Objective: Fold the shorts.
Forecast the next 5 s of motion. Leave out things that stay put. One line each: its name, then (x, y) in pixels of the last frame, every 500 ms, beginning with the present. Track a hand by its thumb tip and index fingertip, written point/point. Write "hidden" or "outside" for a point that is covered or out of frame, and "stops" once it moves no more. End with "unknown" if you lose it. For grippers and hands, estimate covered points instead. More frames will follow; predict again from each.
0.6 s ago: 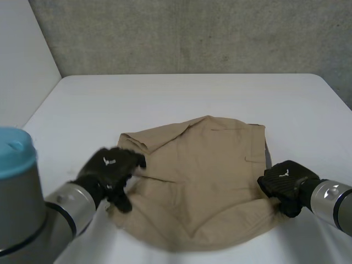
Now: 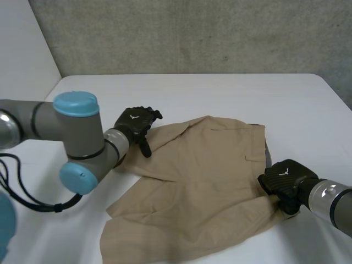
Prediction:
khaki shorts: (190, 189) (190, 186) (190, 183) (192, 183) (193, 183) (194, 173) (196, 161) (198, 152) (198, 152) (198, 151) (191, 159)
left black robot hand: (148, 155)/(161, 117) (141, 153)/(153, 112) (134, 150)/(145, 108) (132, 244)/(157, 206) (139, 233)/(150, 214) (140, 203)/(148, 185) (140, 175)/(148, 152) (140, 153)/(148, 128) (142, 154)/(146, 139) (136, 138)/(139, 125) (114, 128)/(116, 117)
right black robot hand: (279, 205)/(268, 193) (277, 198)/(268, 186) (276, 191)/(268, 178) (266, 188)/(258, 176) (266, 187)/(257, 176) (265, 172)/(256, 160) (262, 153)/(255, 138) (260, 138)/(253, 123) (259, 143)/(253, 128) (265, 137)/(259, 124) (286, 134)/(279, 121)

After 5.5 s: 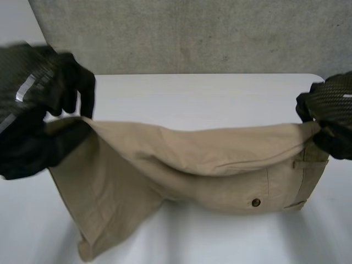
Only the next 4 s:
khaki shorts: (179, 173) (202, 185) (207, 178) (206, 177) (217, 177) (218, 179) (195, 182) (195, 189) (195, 194)
left black robot hand: (88, 127)/(87, 116) (143, 130)/(147, 116) (155, 124)/(170, 80) (136, 175)/(153, 122) (125, 191)/(138, 138) (117, 185)/(129, 131) (126, 187)/(135, 132) (152, 203)/(155, 151) (167, 213)/(167, 163)
right black robot hand: (316, 137)/(306, 122) (289, 159)/(281, 140) (286, 134)/(278, 90) (281, 194)/(269, 159) (300, 188)/(293, 175) (262, 187)/(242, 170) (178, 212)/(147, 186) (205, 207)/(183, 170) (221, 204)/(205, 160)

